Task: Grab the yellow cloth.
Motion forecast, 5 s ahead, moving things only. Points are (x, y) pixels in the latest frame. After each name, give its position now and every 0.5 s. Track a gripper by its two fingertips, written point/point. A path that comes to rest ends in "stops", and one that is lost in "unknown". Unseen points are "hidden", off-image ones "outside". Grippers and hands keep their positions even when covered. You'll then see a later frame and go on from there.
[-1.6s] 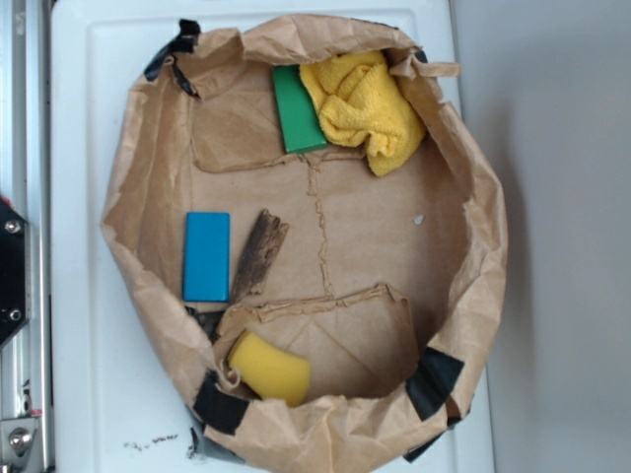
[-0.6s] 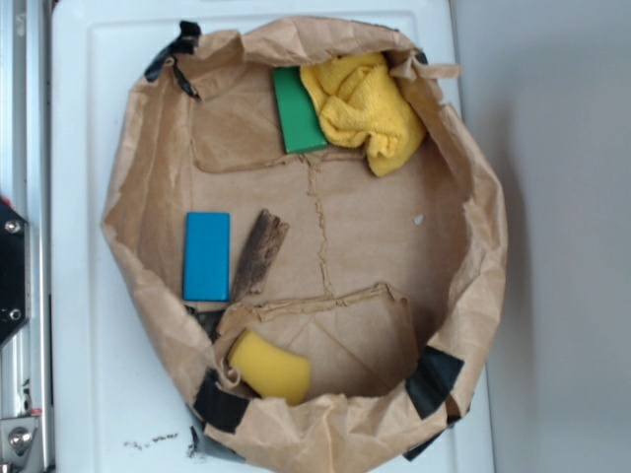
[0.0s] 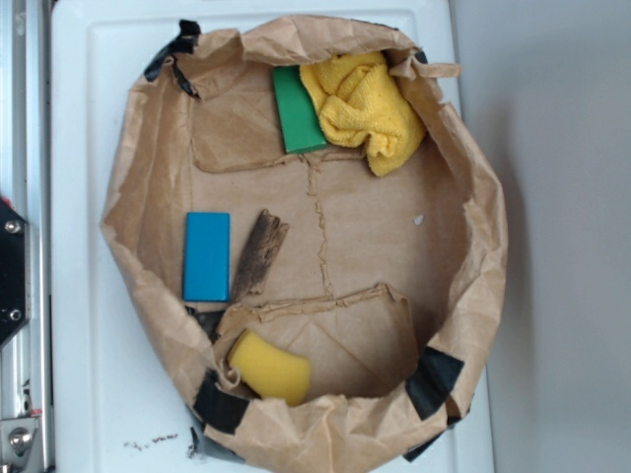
black robot gripper: outside outside (197, 233)/(237, 374) (197, 233)/(237, 374) (197, 233)/(237, 374) (228, 221)/(270, 358) (280, 201)/(325, 330) (338, 184)/(386, 306) (362, 156)/(415, 273) (372, 132)/(426, 243) (385, 150)/(425, 251)

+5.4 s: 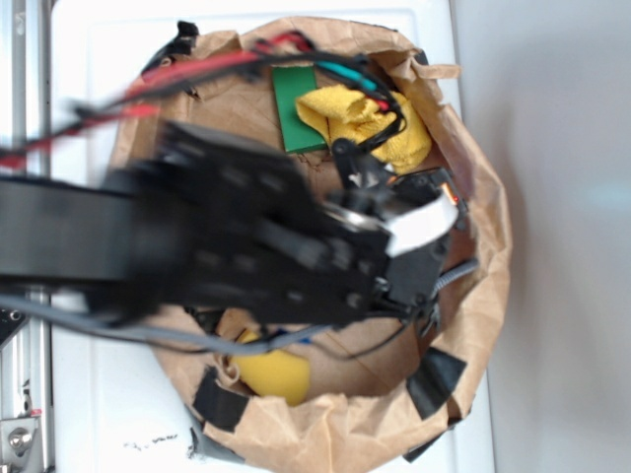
black robot gripper: (369, 175)/(404, 283) (353, 157)/(390, 269) (337, 138)/(377, 254) (357, 128)/(406, 234) (367, 131)/(421, 227) (369, 160)/(412, 269) (352, 133)/(392, 256) (338, 123)/(384, 237) (324, 102)/(369, 221) (307, 91)/(343, 211) (323, 80)/(373, 193)

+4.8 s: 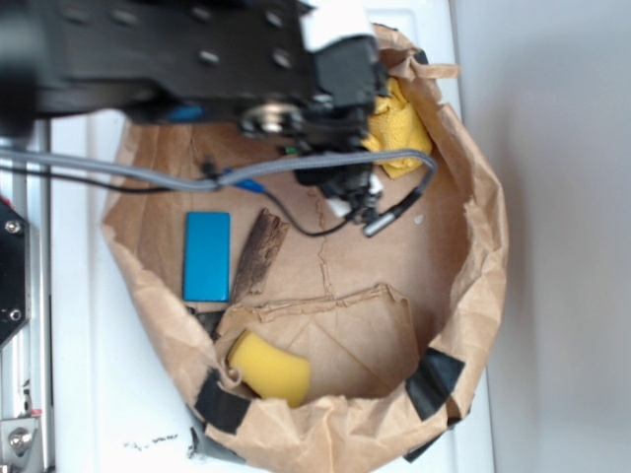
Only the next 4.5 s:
yellow cloth: (372, 121) (372, 121) (375, 122) (378, 123) (380, 123) (379, 123) (379, 124) (382, 126) (387, 131) (372, 155)
black robot gripper: (304, 79)/(349, 197) (346, 83)/(398, 190) (362, 93)/(406, 198) (368, 100)/(403, 206) (317, 128)/(370, 194) (343, 89)/(389, 186) (353, 83)/(407, 183) (362, 88)/(411, 184) (375, 102)/(404, 181) (365, 144)/(379, 185)

